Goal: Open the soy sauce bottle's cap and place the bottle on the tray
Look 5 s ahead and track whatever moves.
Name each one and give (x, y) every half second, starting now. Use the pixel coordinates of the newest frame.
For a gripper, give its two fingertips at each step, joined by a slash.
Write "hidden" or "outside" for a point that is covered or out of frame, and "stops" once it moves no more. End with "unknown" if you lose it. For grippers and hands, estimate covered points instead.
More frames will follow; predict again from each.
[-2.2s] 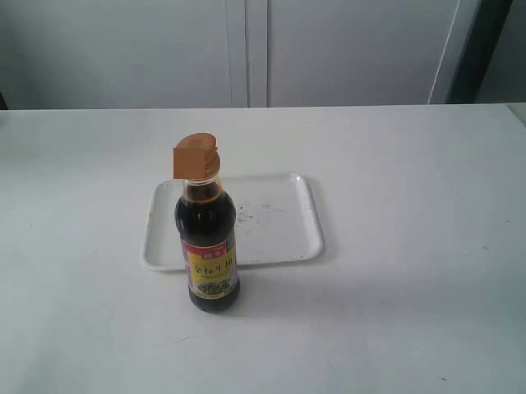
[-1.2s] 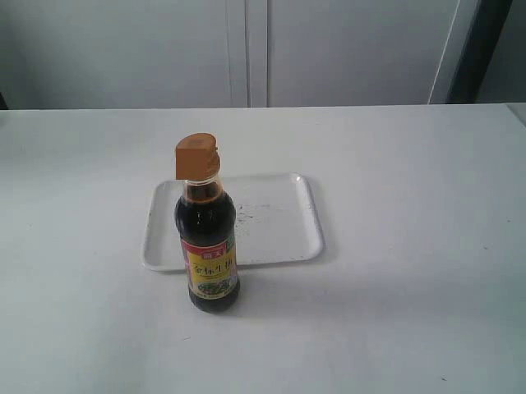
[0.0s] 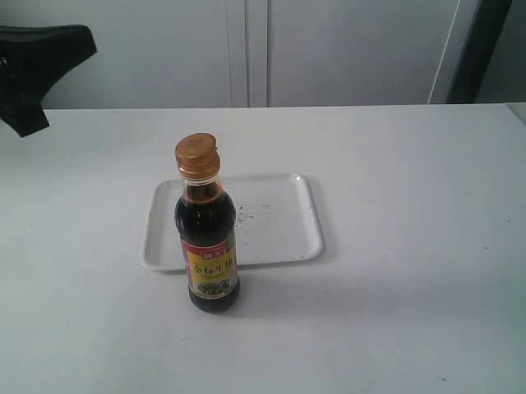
robot's left gripper: (97, 36)/(99, 38) (160, 57)/(183, 76) (185, 76)/(227, 109) (203, 115)/(240, 148) (223, 141)/(258, 186) (233, 167)/(268, 213) (216, 182)/(254, 232) (212, 213)/(251, 258) (217, 218)/(244, 252) stops

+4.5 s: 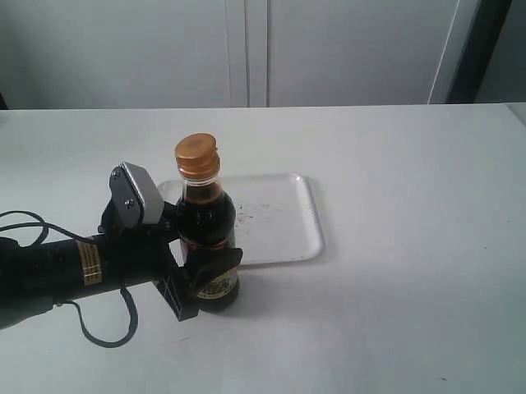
robot's right gripper: outside outside outside outside outside outside (395, 20)/(395, 20) (353, 91)/(353, 91) (281, 139)/(281, 139) (227, 147)/(227, 147) (219, 146)/(219, 146)

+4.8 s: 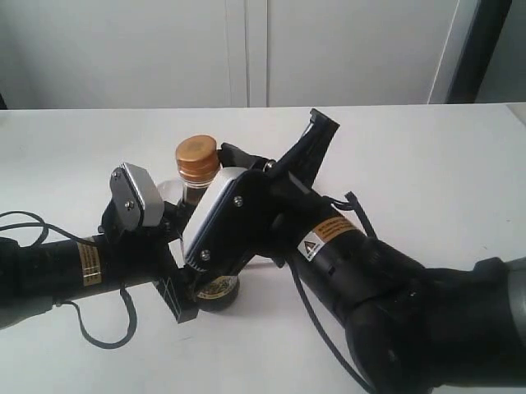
soy sauce bottle with orange flip cap: (206, 227) (206, 227) (206, 227) (206, 227) (206, 227) (206, 227) (206, 227) (207, 227) (191, 178) (192, 124) (209, 127)
robot's left gripper: (218, 218)/(244, 254) (218, 218)/(244, 254) (218, 218)/(244, 254) (218, 218)/(244, 254) (218, 218)/(244, 254) (218, 218)/(244, 254) (218, 218)/(244, 254) (219, 218)/(245, 255) (210, 192)/(238, 230) (203, 112)/(240, 136) (218, 124)/(253, 145)
robot's right gripper: (221, 152)/(221, 152) (212, 140)/(212, 140) (166, 115)/(166, 115) (156, 85)/(156, 85) (223, 66)/(223, 66) (282, 104)/(282, 104) (336, 170)/(336, 170) (418, 174)/(418, 174) (414, 160)/(414, 160) stops

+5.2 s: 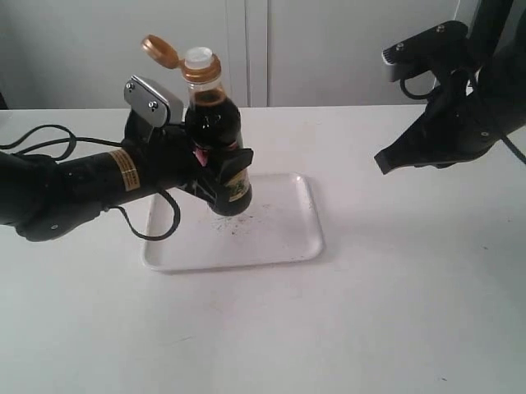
soy sauce bottle with orange flip cap: (216, 134) (221, 147) (224, 158) stops
robot's left gripper: (223, 131)/(256, 151) (227, 147)/(259, 166) (228, 154)/(259, 171) (226, 151)/(263, 173) (226, 140)/(271, 172) (223, 119)/(269, 157) (215, 83)/(266, 123) (201, 33)/(258, 78) (128, 18)/(184, 51) (39, 45)/(43, 46) outside

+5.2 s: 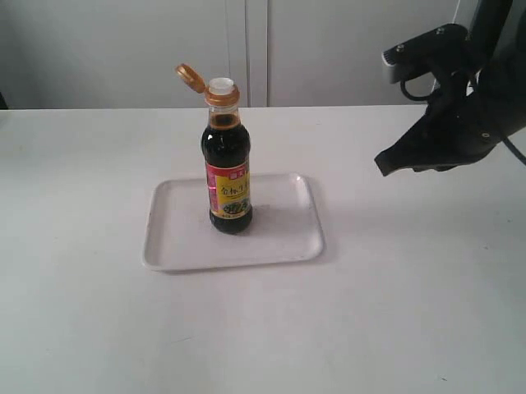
robot's right gripper: (412, 162)/(412, 162) (482, 178)/(482, 178) (502, 126)/(502, 126) outside outside outside stops

